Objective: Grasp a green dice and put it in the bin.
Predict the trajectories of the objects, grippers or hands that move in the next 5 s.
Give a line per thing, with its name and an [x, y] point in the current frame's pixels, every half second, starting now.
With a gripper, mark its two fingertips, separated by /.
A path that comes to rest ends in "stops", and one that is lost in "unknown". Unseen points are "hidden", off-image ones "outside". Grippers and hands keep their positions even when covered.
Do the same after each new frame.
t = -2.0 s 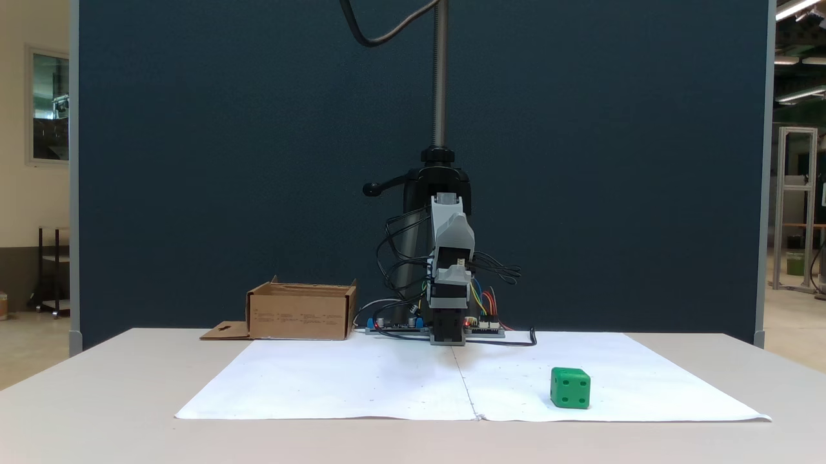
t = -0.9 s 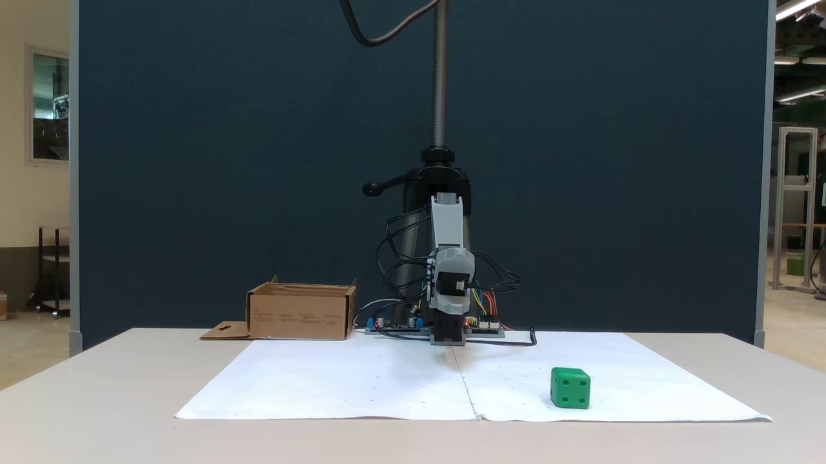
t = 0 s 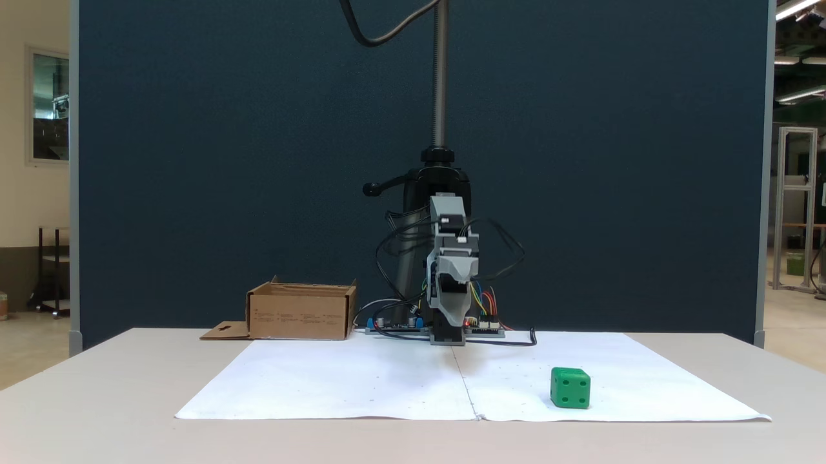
green dice: [570, 388] [570, 388] [570, 388] [570, 388] [570, 388] [570, 388] [570, 388] [570, 388] [570, 388] [560, 378] [532, 353]
gripper: [463, 217]/[466, 260] [500, 235]/[488, 270] [562, 243]/[531, 274] [620, 282]/[579, 310] [643, 315]/[598, 339] [653, 339]/[606, 359] [658, 355]/[610, 374] [662, 371]/[614, 389] [652, 382]/[616, 395] [651, 381]/[616, 395] [631, 388]/[607, 397]

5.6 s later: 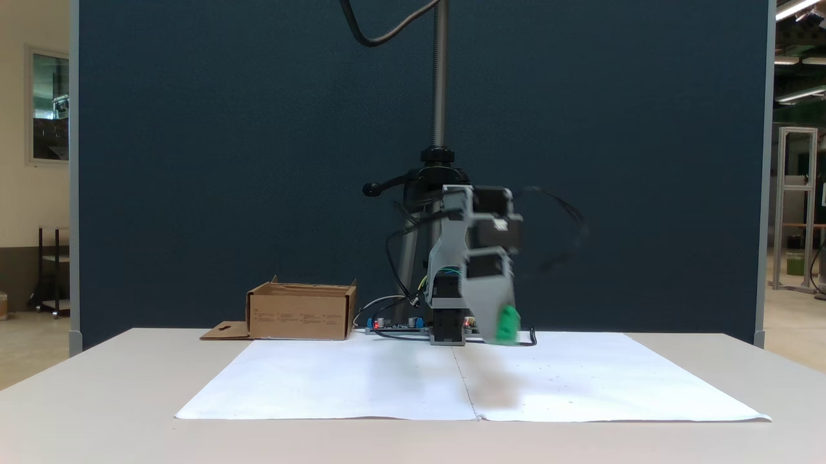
green dice: [499, 322] [348, 238] [328, 241] [311, 242] hidden hidden hidden hidden hidden hidden hidden
gripper: [528, 303]/[512, 319] [308, 192]/[310, 212] [253, 194]/[266, 210] [267, 230]/[275, 241] [254, 262]/[268, 278] [240, 217]/[254, 239] [262, 128]/[275, 171] [426, 214]/[424, 254] [470, 306]/[465, 336] [465, 264]/[463, 304] [460, 227]/[459, 268]

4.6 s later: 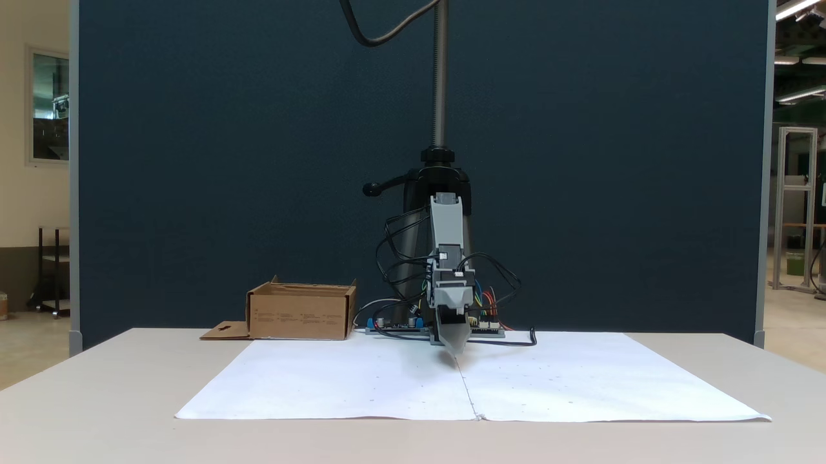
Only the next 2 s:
gripper: [464, 254]/[462, 295] [460, 219]/[459, 259] [458, 192]/[459, 227] [458, 185]/[458, 218] [458, 185]/[458, 218]

